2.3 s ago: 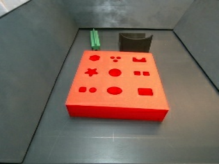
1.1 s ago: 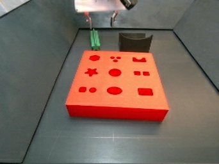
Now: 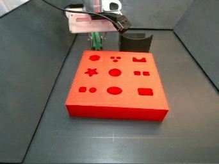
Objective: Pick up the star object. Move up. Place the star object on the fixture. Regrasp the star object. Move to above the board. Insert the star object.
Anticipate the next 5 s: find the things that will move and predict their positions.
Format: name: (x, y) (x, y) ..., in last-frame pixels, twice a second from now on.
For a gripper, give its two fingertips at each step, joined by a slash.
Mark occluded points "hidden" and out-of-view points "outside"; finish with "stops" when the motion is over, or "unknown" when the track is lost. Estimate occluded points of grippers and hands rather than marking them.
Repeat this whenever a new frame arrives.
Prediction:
green star peg: (96, 40) (97, 40) (96, 40) (95, 35) (95, 25) (95, 12) hidden hidden hidden hidden (136, 4)
gripper: (102, 46)/(94, 47) (103, 47)/(94, 47) (101, 47)/(93, 47) (101, 42)/(93, 43) (102, 32)/(93, 33) (101, 18)/(92, 19) (101, 3)/(90, 3) outside outside outside (143, 6)/(132, 7)

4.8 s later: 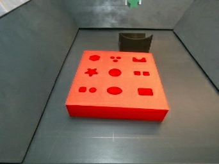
green star peg: (133, 2) (139, 6) (137, 9) (136, 13) (135, 23) (134, 33) (134, 36) stops
gripper: (139, 5)/(128, 6) (148, 7)/(136, 8) (147, 7)/(136, 7) (147, 7)/(136, 6) (144, 21)/(133, 21) (142, 35)/(132, 34) (151, 26)/(128, 25) (156, 7)/(130, 6) outside outside outside

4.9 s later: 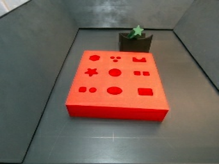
green star peg: (134, 36) (134, 36) (134, 36) (134, 36) (134, 36) (134, 36) (134, 36) hidden (136, 26) (138, 18) (141, 3)
gripper: outside outside outside outside outside outside (153, 18)/(130, 18) (150, 33)/(128, 34) (143, 37)/(133, 37) (145, 23)/(135, 23) (149, 4)/(137, 4)

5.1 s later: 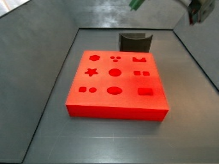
green star peg: (142, 0) hidden hidden hidden (105, 0) (104, 0) (102, 3) (93, 16) (86, 31) (89, 37) (91, 38)
gripper: outside outside outside outside outside outside outside (103, 7)/(83, 4) (95, 25)/(77, 23) (98, 33)/(81, 31) (99, 35)/(82, 34)

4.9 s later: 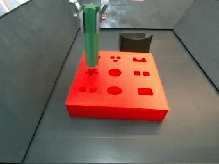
green star peg: (91, 38) (91, 40) (91, 42) (91, 43) (90, 44) (90, 45) stops
gripper: (101, 33)/(84, 32) (98, 37)/(82, 34) (98, 38)/(83, 34) (96, 40)/(82, 36) (96, 41)/(82, 37) (95, 42)/(82, 37) stops

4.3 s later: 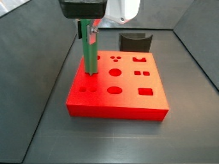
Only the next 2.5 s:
green star peg: (90, 46) (90, 46) (90, 46) (91, 47) (89, 54) (88, 61)
gripper: (94, 44)/(82, 38) (94, 44)/(82, 38) (96, 43)/(83, 38) (95, 44)/(82, 40) (94, 51)/(82, 46) (91, 61)/(79, 56)

